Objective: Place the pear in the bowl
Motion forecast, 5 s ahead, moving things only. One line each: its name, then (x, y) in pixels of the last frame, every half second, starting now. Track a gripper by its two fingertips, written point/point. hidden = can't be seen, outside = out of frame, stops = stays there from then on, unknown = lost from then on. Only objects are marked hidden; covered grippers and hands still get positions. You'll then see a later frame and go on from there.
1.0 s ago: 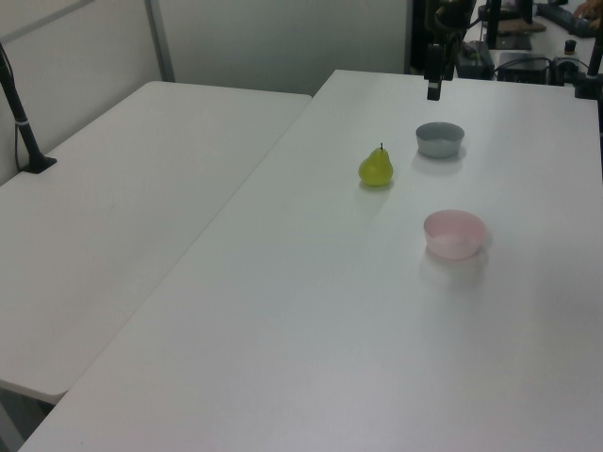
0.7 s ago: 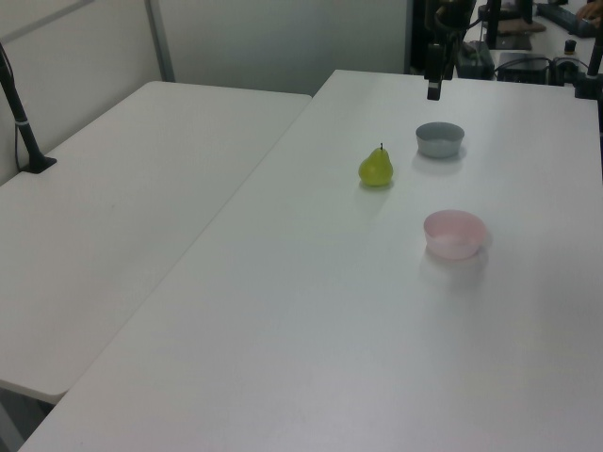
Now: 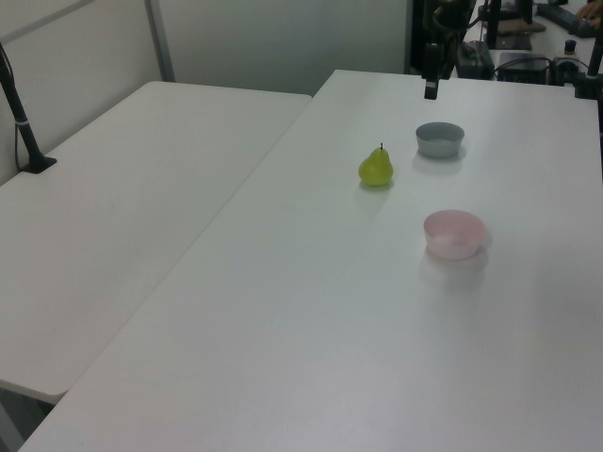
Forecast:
green pear: (376, 169) (376, 169) (376, 169) (376, 169) (376, 169) (376, 168) (375, 166) (377, 159) (389, 165) (427, 189) (455, 207)
gripper: (443, 80)/(430, 98) (417, 91)/(408, 110) (390, 118)/(380, 139) (379, 138)/(370, 160) (384, 146)/(376, 168) (384, 156)/(376, 177) (382, 159)/(376, 176) (382, 152)/(375, 169) (393, 155)/(389, 172) (428, 177)/(432, 197) (455, 197)/(462, 218)

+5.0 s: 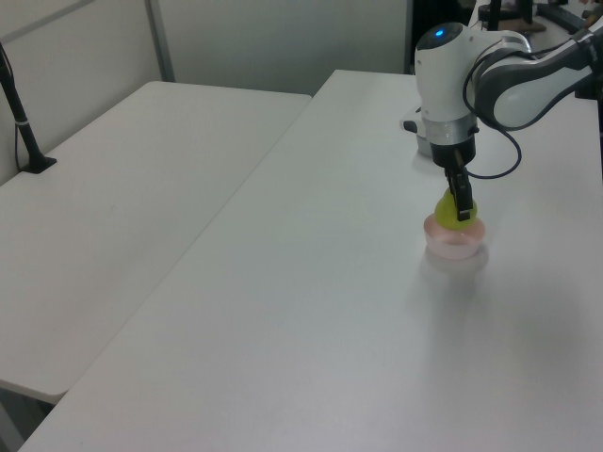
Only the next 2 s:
green pear: (456, 208) (462, 224) stops
gripper: (456, 197)/(463, 218) (461, 205)/(469, 228) (449, 186)/(458, 214) (424, 108)/(418, 132) (424, 92)/(413, 113)

